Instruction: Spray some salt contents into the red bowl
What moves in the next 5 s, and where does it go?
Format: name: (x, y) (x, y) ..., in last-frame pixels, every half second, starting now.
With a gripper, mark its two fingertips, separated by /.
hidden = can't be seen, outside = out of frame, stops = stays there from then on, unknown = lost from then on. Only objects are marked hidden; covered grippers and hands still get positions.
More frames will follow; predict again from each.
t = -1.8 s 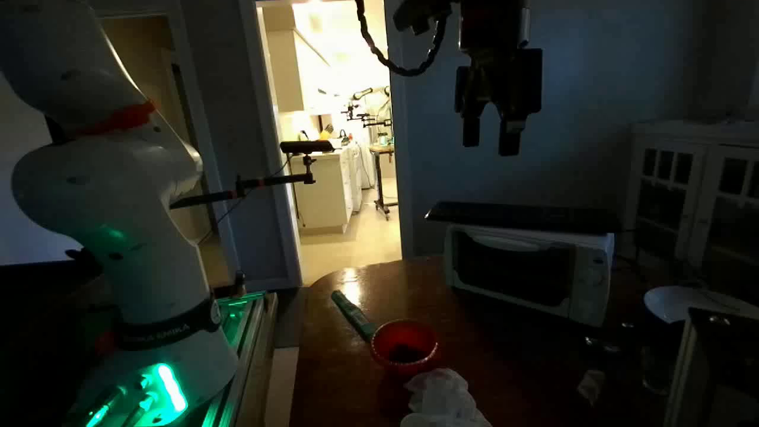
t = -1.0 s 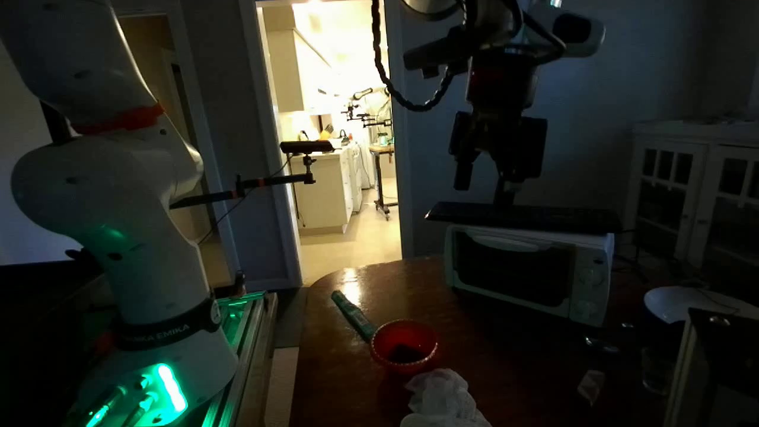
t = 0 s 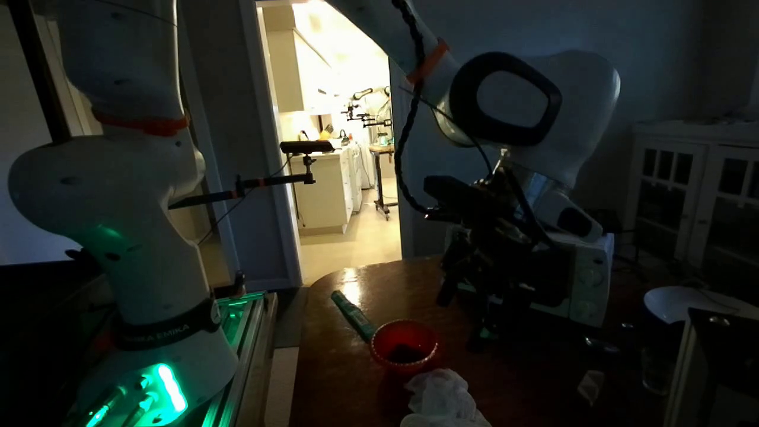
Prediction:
gripper: (473, 350)/(441, 307) (457, 400)/(430, 350) (455, 403)/(427, 352) (458, 417)/(427, 366) outside/(422, 384) outside/(416, 389) outside/(417, 396) outside/(417, 393) outside/(415, 408) outside/(408, 410) outside/(403, 414)

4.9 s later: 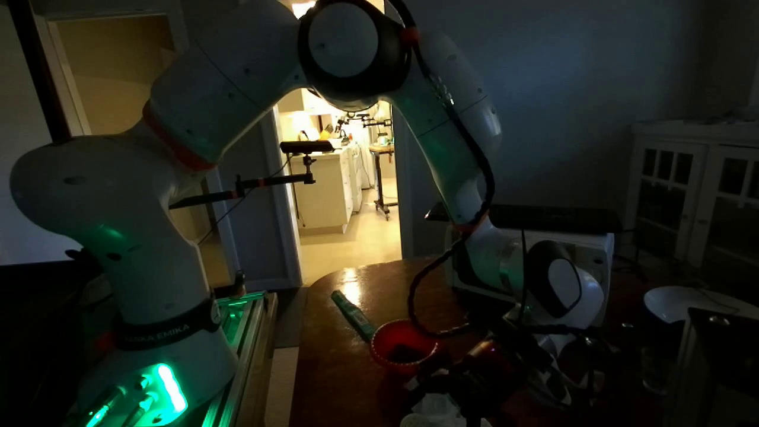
clear salt shaker: (419, 425) (419, 425) (419, 425) (419, 425) (422, 421) (434, 408) (432, 355) (450, 332) (472, 313) (458, 301) (455, 297)
gripper: outside/(405, 411) outside/(399, 421) outside outside outside outside/(426, 411) (437, 368)/(426, 347) (457, 338)/(449, 321) (475, 321)/(468, 306) (458, 304)/(453, 292) (456, 302)/(452, 290)

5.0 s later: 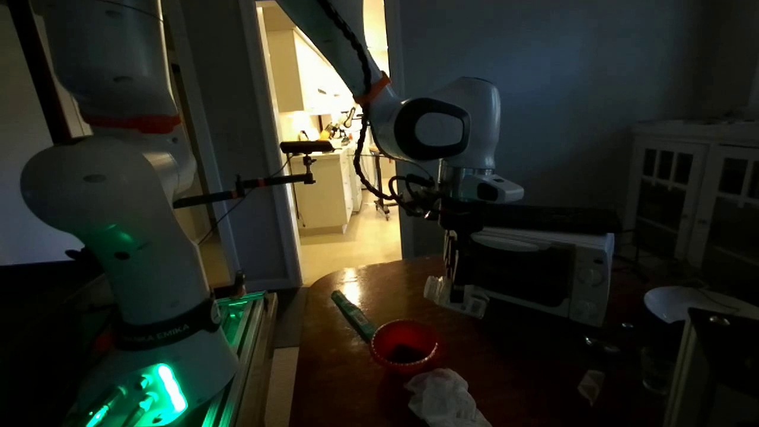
clear salt shaker: (455, 297) (448, 288) (440, 279) (435, 271) (436, 264) (436, 260) (434, 267) (432, 274) (431, 279) (434, 276) (440, 269)
gripper: (456, 302)/(452, 290) (452, 284)/(447, 276) (440, 282)/(436, 274) (437, 276)/(432, 269) (439, 267)/(433, 262) (437, 263)/(432, 258) (434, 267)/(429, 262) (432, 282)/(426, 276) (431, 286)/(425, 280) (435, 275)/(428, 270) (449, 263)/(441, 260)

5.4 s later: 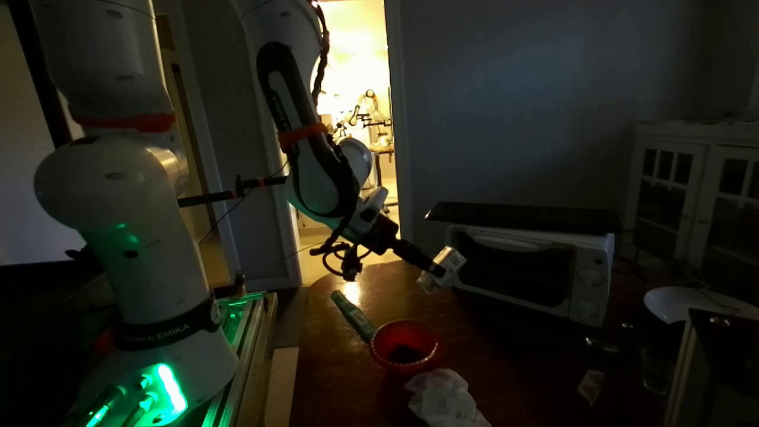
clear salt shaker: (441, 269) (434, 283) (433, 287) (426, 307) (428, 312) (432, 306) (434, 304) (439, 293) (436, 291) (431, 295) (428, 300)
gripper: (442, 272)/(436, 268) (435, 286)/(428, 280) (433, 290)/(427, 285) (427, 308)/(421, 303) (431, 313)/(424, 309) (436, 308)/(428, 305) (434, 305)/(428, 302) (441, 294)/(435, 292) (436, 290)/(433, 289) (431, 291)/(429, 289) (422, 306)/(421, 304)

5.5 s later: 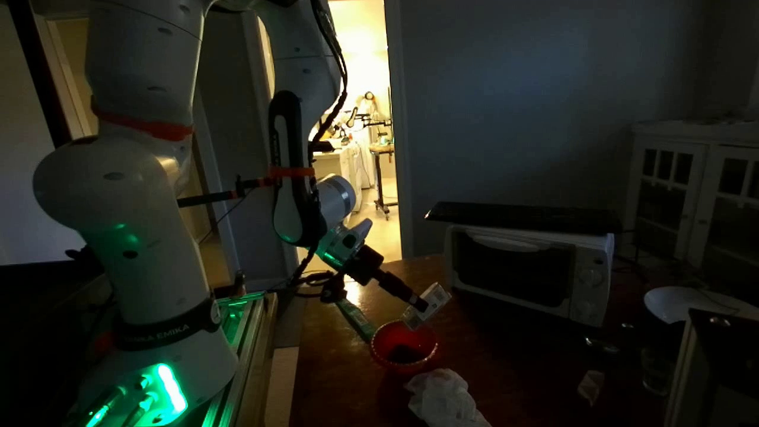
clear salt shaker: (426, 306) (427, 297) (428, 287) (431, 285) (431, 292) (426, 304) (423, 317) (419, 317) (424, 306) (438, 296) (435, 292)
gripper: (426, 306)/(423, 305) (431, 297)/(426, 295) (430, 288)/(421, 285) (438, 286)/(426, 281) (433, 302)/(421, 293) (433, 301)/(421, 293) (430, 318)/(419, 308) (420, 325)/(411, 312) (422, 313)/(416, 300) (439, 307)/(435, 289) (432, 304)/(431, 284)

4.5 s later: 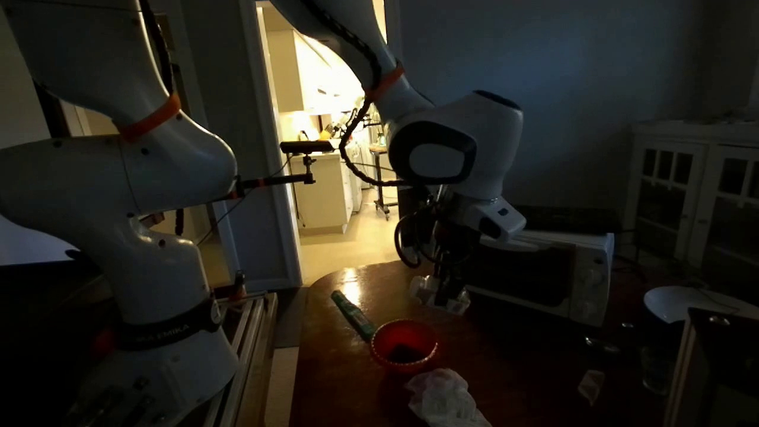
clear salt shaker: (439, 295) (434, 294) (416, 321) (399, 352) (390, 383) (390, 389) (404, 403) hidden hidden (434, 426) (434, 426)
gripper: (439, 306)/(435, 289) (431, 305)/(430, 285) (413, 333)/(416, 310) (397, 361)/(397, 335) (392, 398)/(384, 370) (393, 405)/(382, 377) (414, 424)/(399, 394) outside outside outside outside/(439, 413)

